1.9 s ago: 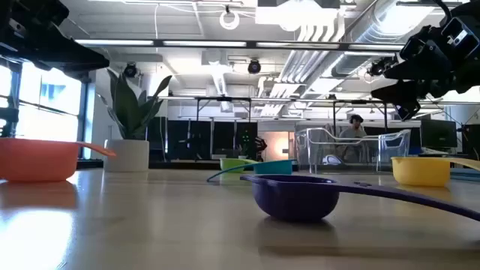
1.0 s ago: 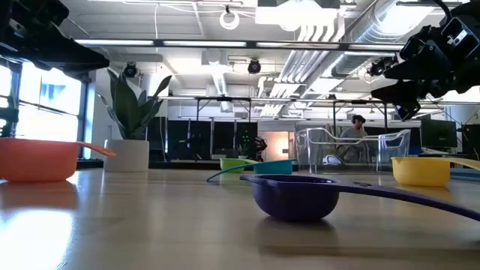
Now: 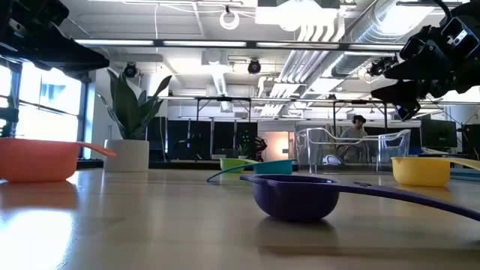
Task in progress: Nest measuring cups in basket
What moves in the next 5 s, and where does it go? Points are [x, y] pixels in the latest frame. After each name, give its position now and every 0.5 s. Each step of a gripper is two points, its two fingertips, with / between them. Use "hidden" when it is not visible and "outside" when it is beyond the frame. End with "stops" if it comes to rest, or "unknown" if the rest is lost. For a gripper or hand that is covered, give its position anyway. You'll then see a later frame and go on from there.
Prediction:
robot's left gripper: [108, 63]/[104, 59] [108, 63]/[104, 59] [108, 62]/[104, 59] [109, 58]/[105, 55] [110, 57]/[107, 51] [112, 60]/[111, 53] [114, 30]/[112, 21] outside outside outside outside
robot's right gripper: [383, 78]/[371, 96] [383, 78]/[371, 96] [383, 78]/[371, 96] [383, 78]/[371, 96] [382, 78]/[371, 96] [371, 86]/[365, 102] [366, 87]/[364, 105] stops

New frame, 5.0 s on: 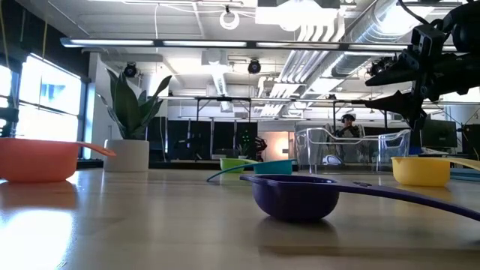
red measuring cup: hidden hidden hidden hidden hidden hidden [15, 96] [44, 98] [64, 104] [53, 106] [55, 116]
robot's left gripper: outside outside outside outside outside outside outside [6, 96]/[7, 96] [36, 103]/[37, 103] [14, 94]/[15, 94] [21, 102]/[22, 102]

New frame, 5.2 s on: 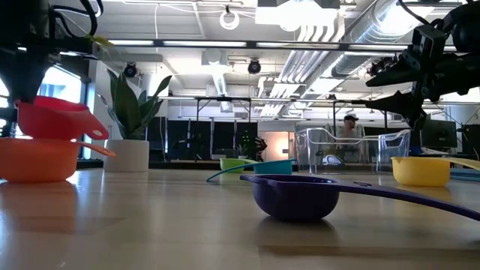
orange measuring cup: [41, 159] [55, 159] stops
red measuring cup: [56, 119] [59, 131] [58, 140] [57, 153] stops
robot's left gripper: [20, 108]/[22, 108] [23, 120]/[25, 120] [20, 120]/[29, 120] [32, 113]/[45, 112] [84, 88]/[94, 84] [88, 77]/[96, 72] [38, 89]/[46, 89] [27, 105]/[32, 107] [57, 118]/[61, 119] [66, 127]/[69, 128] [53, 136]/[56, 138]
robot's right gripper: [365, 87]/[365, 106] [365, 87]/[365, 106] [365, 87]/[365, 106] [365, 84]/[364, 104] [364, 41]/[361, 63] [366, 26]/[365, 49] [366, 49]/[377, 71] [339, 31]/[350, 57] [331, 19]/[340, 46] stops

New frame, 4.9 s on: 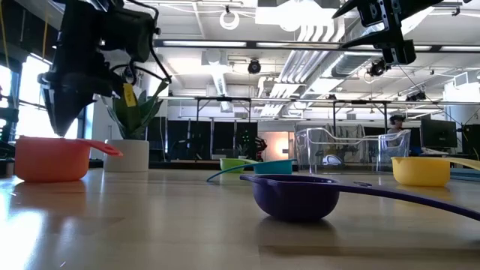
orange measuring cup: [55, 159] [55, 159] [62, 159] [80, 160] [92, 160] stops
red measuring cup: [57, 153] [57, 153] [65, 153] [82, 153] [95, 153] stops
robot's left gripper: [56, 134]/[59, 136] [47, 140]/[49, 142] [43, 151]/[45, 153] [59, 159]/[63, 158] [66, 152]/[69, 151] [82, 104]/[85, 100] [106, 54]/[108, 45] [110, 55]/[113, 47] [111, 55]/[113, 47] [110, 55]/[113, 47] [122, 49]/[126, 40]
robot's right gripper: [330, 20]/[339, 46] [330, 20]/[339, 46] [331, 20]/[339, 46] [330, 20]/[339, 46] [331, 19]/[339, 46] outside outside outside outside outside outside

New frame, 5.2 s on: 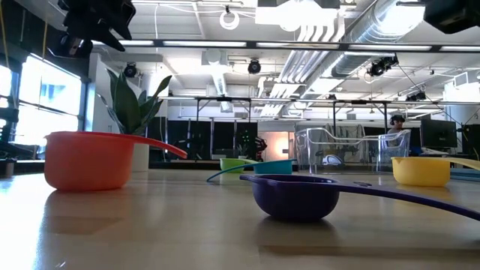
orange measuring cup: [92, 160] [92, 160] [92, 160] [92, 160] [92, 160] [92, 160] [92, 160] [92, 160] [92, 160] [93, 160] [109, 160]
red measuring cup: [95, 153] [95, 153] [95, 153] [95, 153] [95, 153] [95, 153] [95, 153] [95, 153] [95, 153] [96, 152] [112, 152]
blue measuring cup: hidden hidden hidden hidden hidden [431, 66] [308, 26] [271, 16] [256, 14] stops
robot's left gripper: [124, 49]/[129, 41] [124, 49]/[129, 41] [123, 49]/[129, 41] [123, 51]/[128, 43] [120, 49]/[125, 41] [75, 67]/[80, 60] [48, 80]/[51, 74] [40, 112]/[44, 108] [61, 143]/[64, 142] [81, 148]/[85, 146] [96, 144]/[101, 141]
robot's right gripper: outside outside outside outside outside [409, 71]/[409, 71] [304, 42]/[304, 42] [263, 31]/[263, 31] stops

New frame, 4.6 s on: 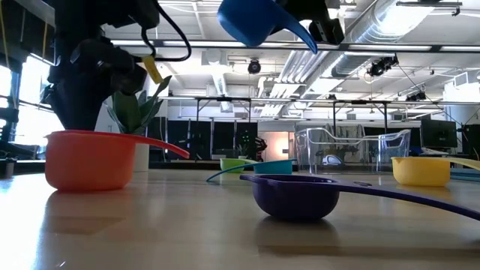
orange measuring cup: [94, 160] [113, 160] [124, 161] [129, 161] stops
red measuring cup: [96, 152] [115, 152] [127, 152] [131, 152] stops
blue measuring cup: [257, 15] [257, 15] [258, 17] [238, 14] [210, 15] [204, 38] [199, 37] [187, 15] [168, 56] [152, 86] [145, 98]
robot's left gripper: [81, 148]/[85, 146] [99, 143]/[103, 140] [106, 140]/[109, 136] [99, 124]/[101, 121] [96, 85]/[98, 79] [93, 77]/[95, 71] stops
robot's right gripper: [264, 32]/[264, 32] [264, 32]/[264, 32] [266, 35]/[266, 35] [252, 27]/[252, 27] [217, 31]/[217, 31] [217, 56]/[217, 56] [213, 53]/[213, 53] [198, 30]/[198, 30] [176, 73]/[176, 73] [175, 100]/[175, 100] [166, 110]/[166, 110]

